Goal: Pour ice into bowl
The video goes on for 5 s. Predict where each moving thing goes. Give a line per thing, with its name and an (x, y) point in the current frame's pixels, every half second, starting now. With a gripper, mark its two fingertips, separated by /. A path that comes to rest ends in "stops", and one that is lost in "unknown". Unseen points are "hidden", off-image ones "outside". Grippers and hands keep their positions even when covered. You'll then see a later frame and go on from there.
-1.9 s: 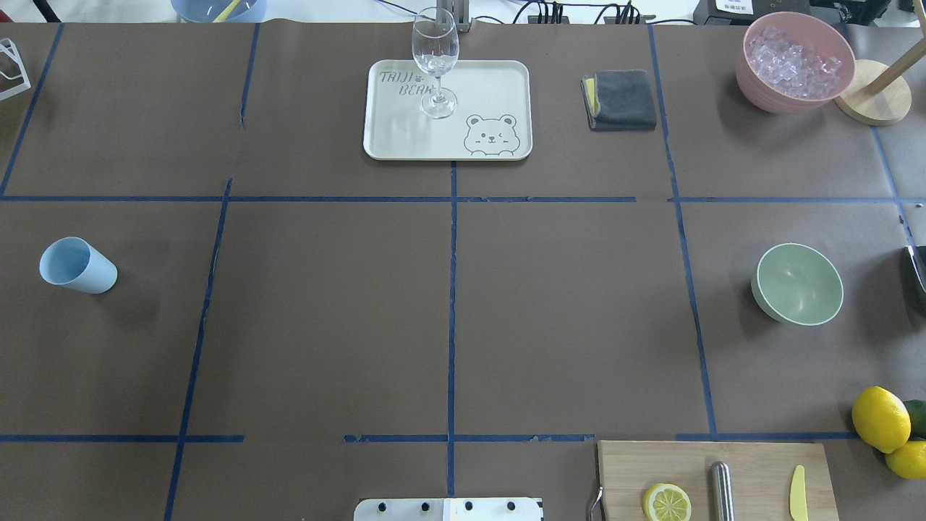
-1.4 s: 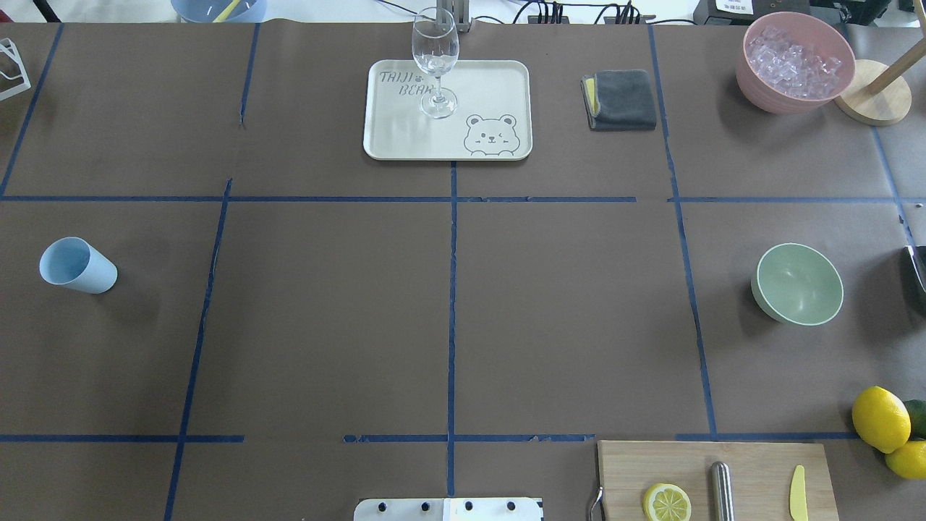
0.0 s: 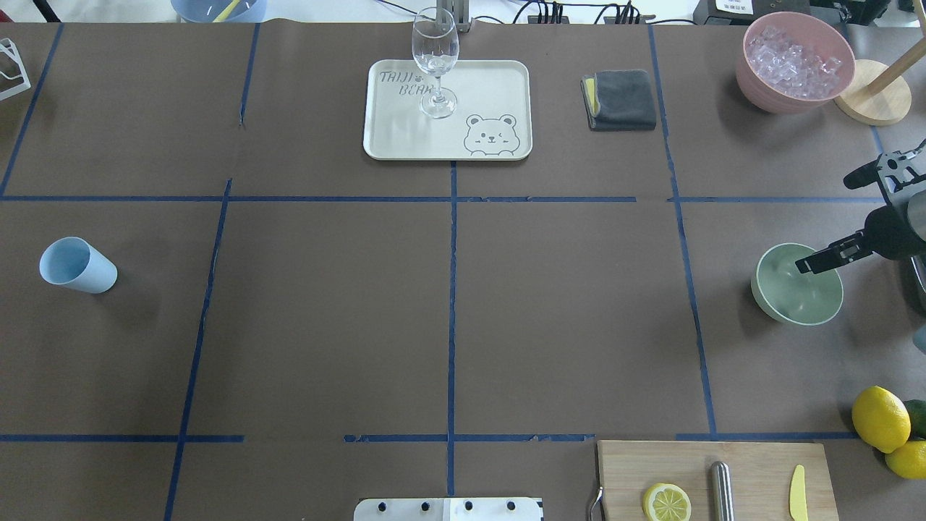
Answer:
green bowl: (797, 284) (792, 282) (769, 272) (686, 252) (520, 247) (362, 245) (343, 257) (337, 265) stops
robot's right gripper: (789, 270)/(821, 255) (798, 274)/(813, 266) (788, 263)/(790, 263) (653, 240)/(654, 240) (514, 234)/(516, 234) (404, 249)/(406, 250) (374, 268)/(379, 268) (361, 242)/(399, 245) (471, 167)/(527, 163) (677, 116)/(728, 100) (879, 141)/(924, 117)

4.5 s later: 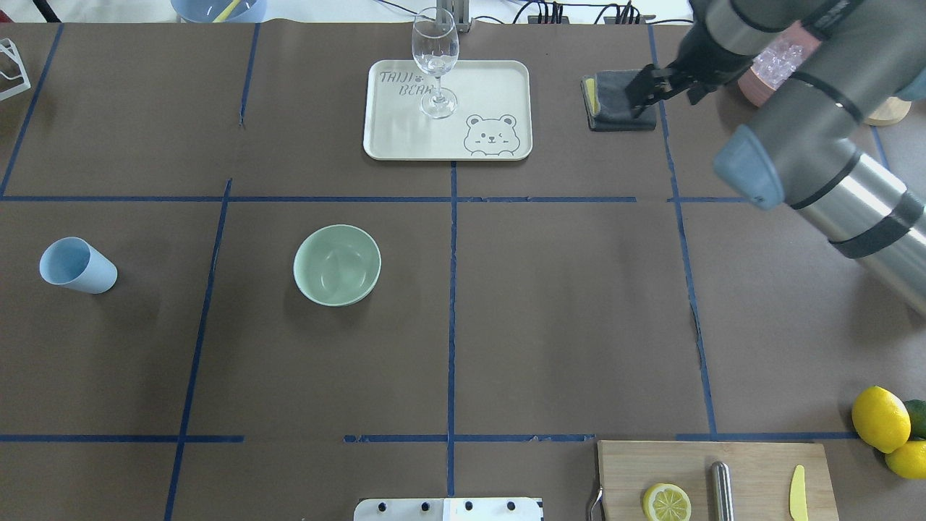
robot's left gripper: outside outside outside/(2, 135) outside/(41, 201) (14, 251)/(71, 256) (22, 285)/(79, 288) (47, 287)/(102, 290) (48, 280)/(104, 282) (41, 266)/(98, 267) (47, 255)/(102, 254) (67, 248)/(120, 247)
robot's right gripper: (684, 116)/(735, 99) (885, 143)/outside outside outside outside outside outside outside stops

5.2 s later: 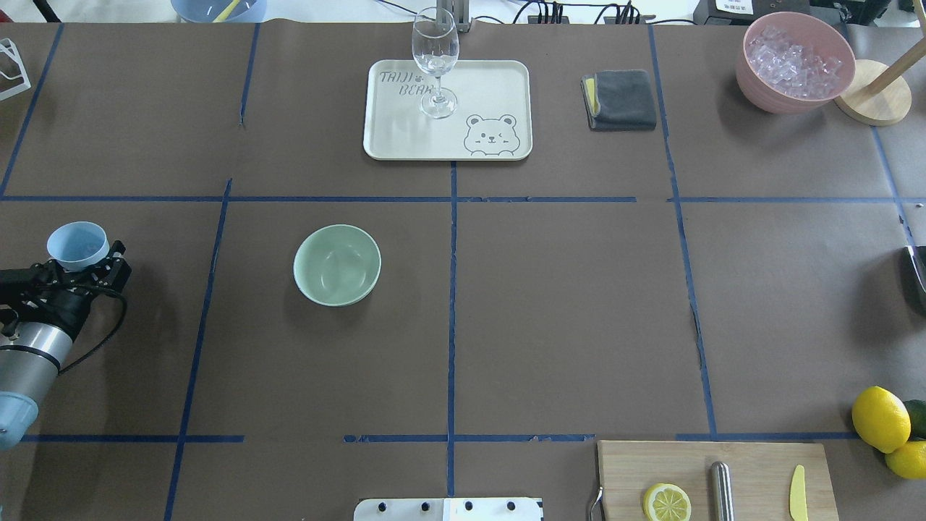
light blue cup: (80, 247) (85, 238) (112, 211) (176, 203) (212, 198) (229, 200) (250, 218) (276, 236) (289, 242) stops
small portion of ice cubes: hidden hidden hidden (178, 216) (211, 206) (224, 204) (246, 222) hidden hidden (328, 269) (332, 273)
robot's left gripper: (70, 247)/(120, 245) (87, 234)/(125, 235) (107, 203)/(150, 215) (171, 193)/(212, 212) (198, 184)/(238, 207) (211, 179)/(247, 207) (243, 199)/(268, 229) (267, 206)/(282, 235) (284, 213)/(288, 239) (296, 213)/(291, 236) (298, 213)/(291, 235)

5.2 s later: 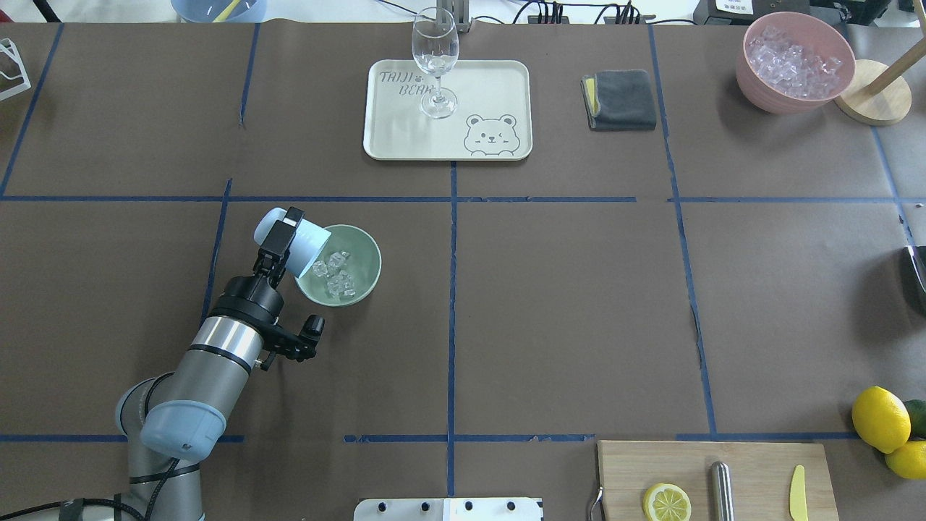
light blue cup: (292, 240) (295, 239) (297, 238) (299, 237) (296, 233) (267, 224) (190, 209) (98, 193) (71, 196) (44, 200) (44, 210)
robot's left gripper: (298, 213)/(290, 235) (298, 212)/(291, 234) (291, 198)/(301, 225) (282, 207)/(318, 234) (294, 218)/(336, 236) (280, 217)/(320, 229) (194, 200)/(235, 210) (101, 190)/(139, 195) (59, 197)/(99, 200) (43, 200)/(84, 199) (53, 218)/(91, 217)

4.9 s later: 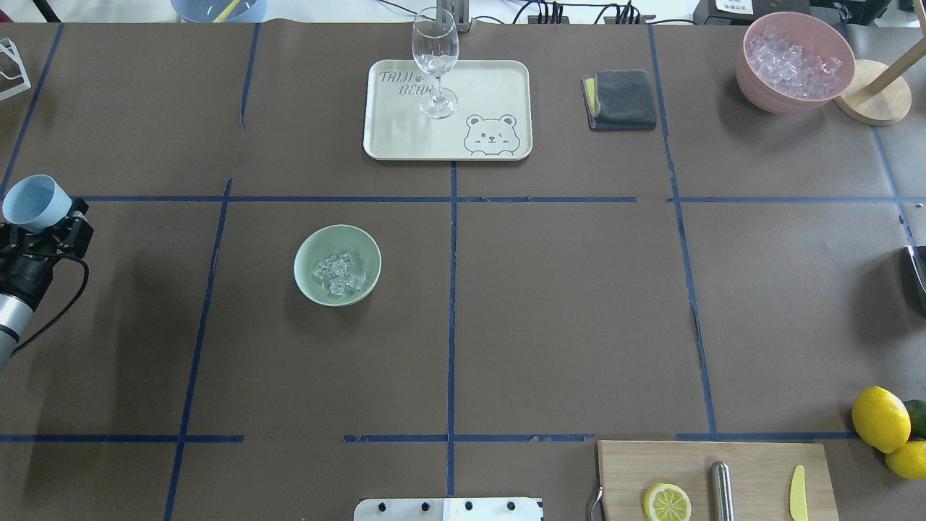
light blue cup: (39, 204) (67, 238) (75, 251) (81, 259) stops
robot's left gripper: (49, 215)/(88, 213) (70, 237)/(108, 236) (76, 249)/(117, 249) (69, 253)/(120, 253) (52, 245)/(105, 247) (45, 231)/(101, 238) outside/(62, 205) outside outside outside outside
robot's right gripper: outside outside outside outside outside outside outside outside outside outside (776, 163)/(822, 151)

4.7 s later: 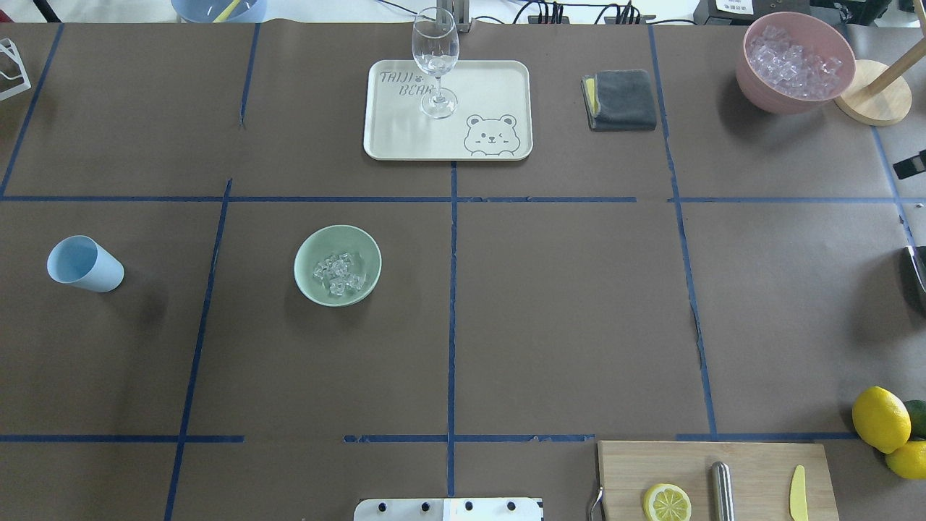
green bowl: (337, 265) (337, 265) (337, 265) (337, 265) (337, 265) (334, 266) (335, 255) (396, 212) (511, 200) (640, 230) (770, 261)
small portion of ice cubes: (339, 274) (339, 274) (339, 274) (339, 274) (339, 274) (336, 274) (338, 264) (396, 224) (505, 214) (630, 243) (755, 273)
robot's right gripper: (892, 181)/outside (709, 169)/(757, 158) (511, 216)/(567, 211) (390, 237)/(442, 236) (351, 250)/(397, 250) (363, 268)/(380, 267) (369, 259)/(372, 259) (436, 209)/(438, 209) (606, 189)/(608, 189) (760, 221)/(763, 220) (801, 256)/(803, 255)

